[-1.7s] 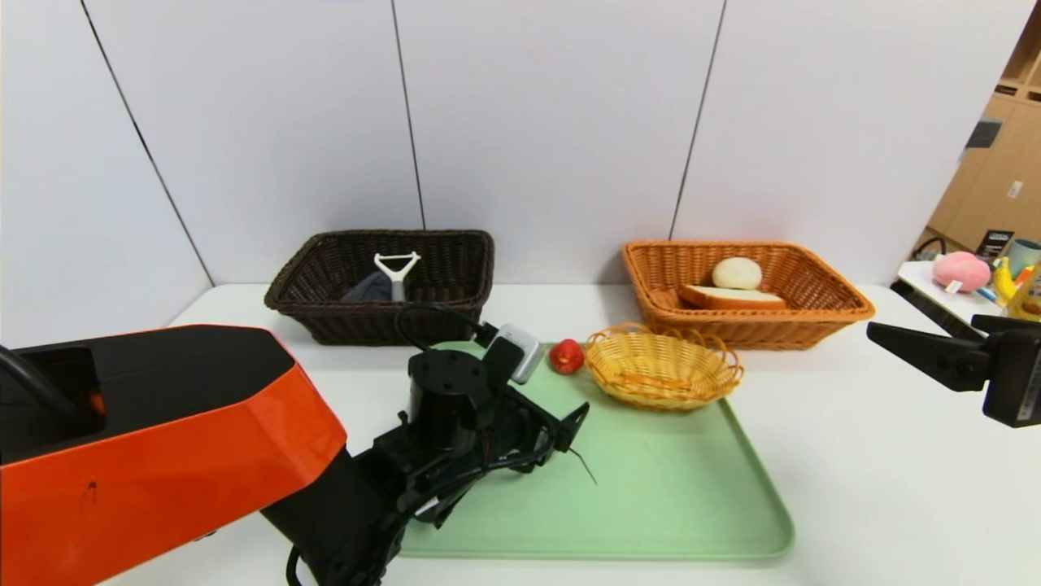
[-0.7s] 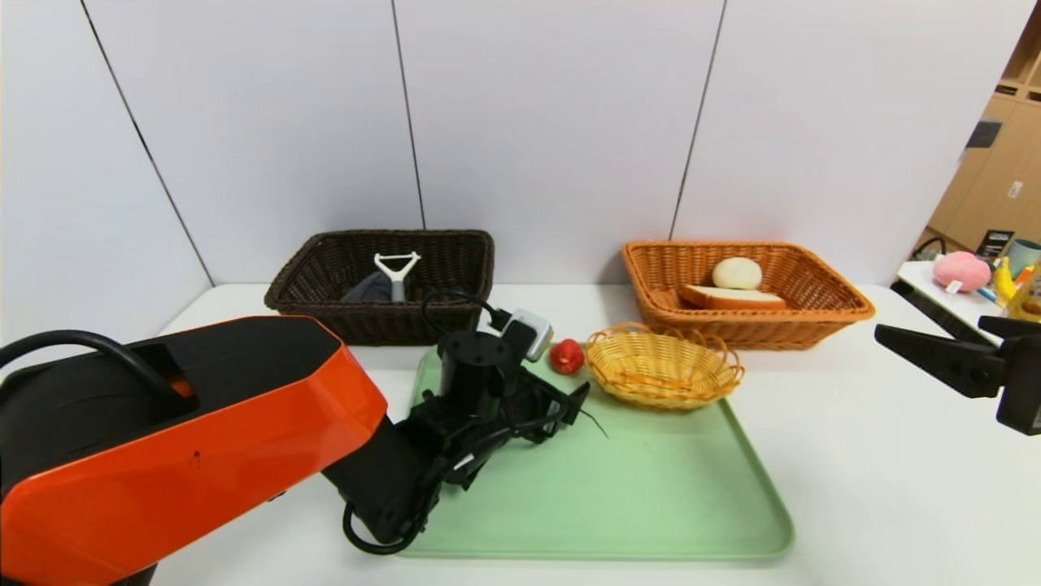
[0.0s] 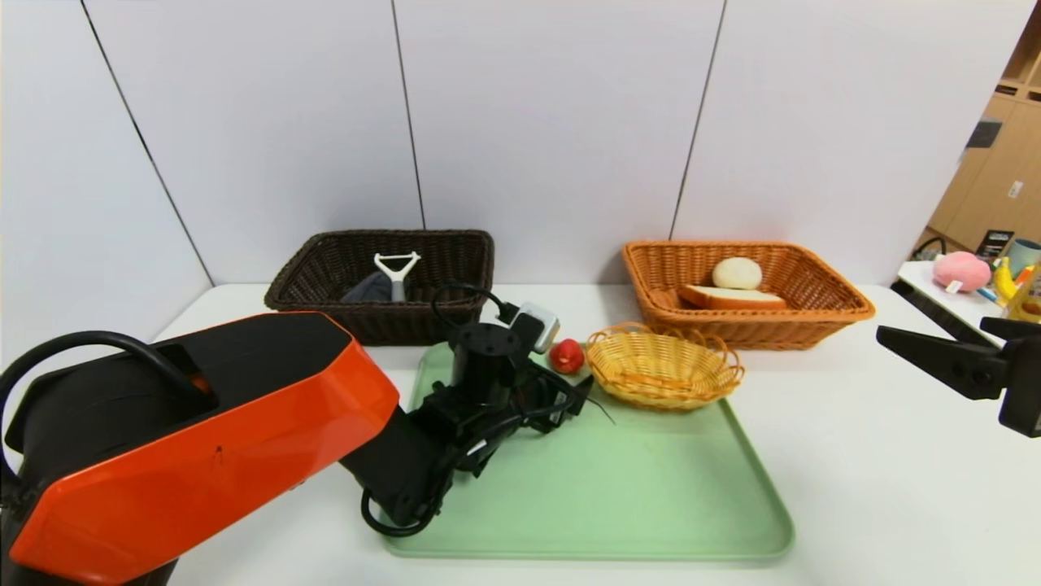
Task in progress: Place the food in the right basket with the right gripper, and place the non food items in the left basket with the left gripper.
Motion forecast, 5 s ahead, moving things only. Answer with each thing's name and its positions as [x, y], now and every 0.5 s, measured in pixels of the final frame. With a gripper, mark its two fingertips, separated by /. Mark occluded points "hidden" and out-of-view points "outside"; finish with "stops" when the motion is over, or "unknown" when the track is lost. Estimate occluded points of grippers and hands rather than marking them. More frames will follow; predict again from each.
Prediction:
robot's left gripper: [531, 345]/[591, 377] [529, 345]/[587, 375] [530, 342]/[589, 371] [530, 343]/[589, 371] [541, 353]/[569, 367] [554, 360]/[555, 361] [546, 369]/[547, 370] [536, 368]/[539, 370] [523, 362]/[564, 383] [526, 352]/[582, 380] [531, 352]/[591, 381]
robot's right gripper: [885, 336]/[984, 327] [888, 341]/[987, 332] [887, 344]/[987, 334] [887, 346]/[986, 336] [889, 352]/[988, 341] [893, 355]/[992, 343] [898, 360]/[997, 347] [895, 368]/[994, 354] [890, 376]/[988, 362] stops

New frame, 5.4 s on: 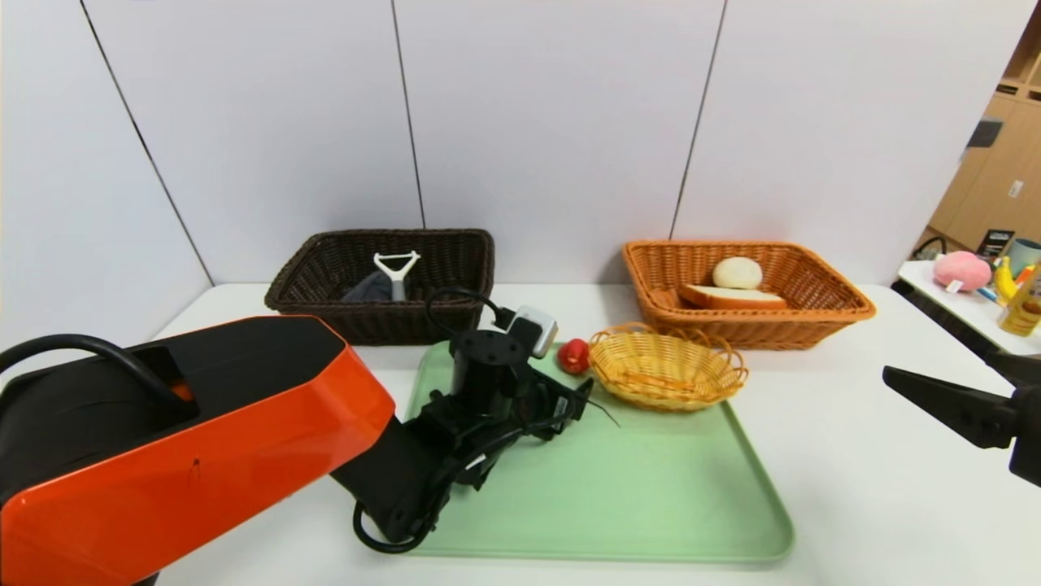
small red tomato: [574, 356] [574, 356] [574, 356] [574, 356] [562, 355] [560, 355] [560, 355] [560, 355] [558, 355] [557, 351] [540, 316]
robot's left gripper: [529, 351]/[591, 380] [531, 347]/[594, 375] [539, 342]/[602, 369] [532, 338]/[596, 364] [515, 340]/[578, 365] [527, 336]/[592, 363] [531, 338]/[596, 365] [535, 340]/[596, 366] [554, 345]/[574, 353] [558, 347]/[568, 351] [557, 320]/[568, 324]
robot's right gripper: [891, 376]/[989, 362] [891, 376]/[989, 362] [894, 381]/[992, 366] [899, 390]/[998, 374] [905, 393]/[1004, 376] [908, 406]/[1006, 387] [909, 406]/[1008, 387] [909, 407]/[1007, 388] [907, 415]/[1005, 395] [910, 424]/[1008, 403] [913, 425]/[1011, 404]

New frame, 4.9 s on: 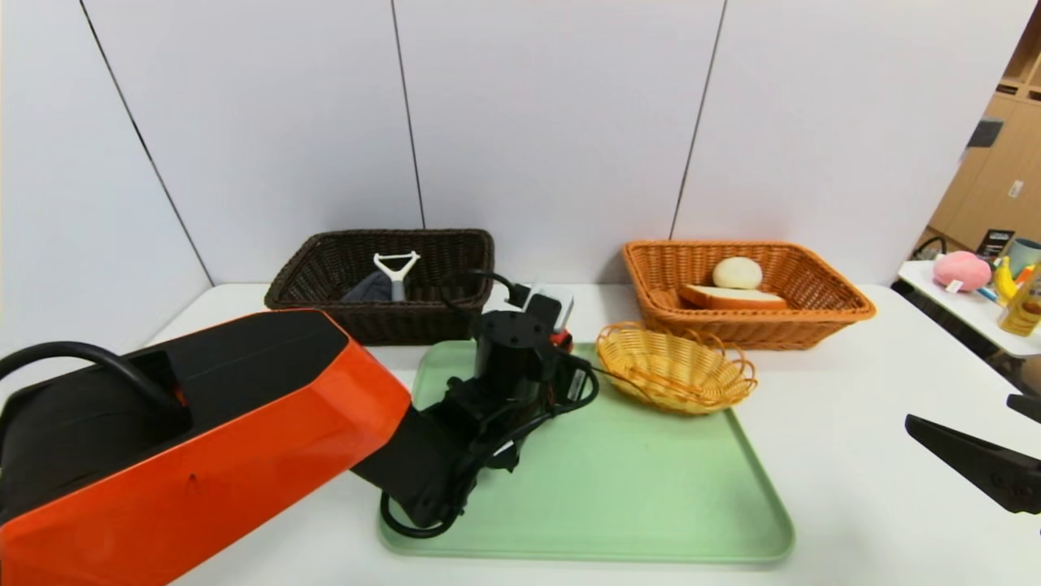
small red tomato: [555, 342] [500, 245] hidden hidden hidden [451, 303] stops
robot's left gripper: [558, 332]/[569, 337] [536, 250]/[548, 253] [415, 197]/[427, 198] [396, 223]/[407, 223] [409, 243]/[419, 243] [405, 255]/[436, 258] [382, 214]/[435, 216] [214, 174]/[308, 180] outside outside outside
robot's right gripper: [913, 425]/[1011, 404] [910, 425]/[1008, 406] [901, 422]/[999, 404] [910, 407]/[1007, 387] [906, 398]/[1002, 377] [902, 402]/[998, 381] [901, 403]/[997, 381] [967, 366]/outside outside outside outside

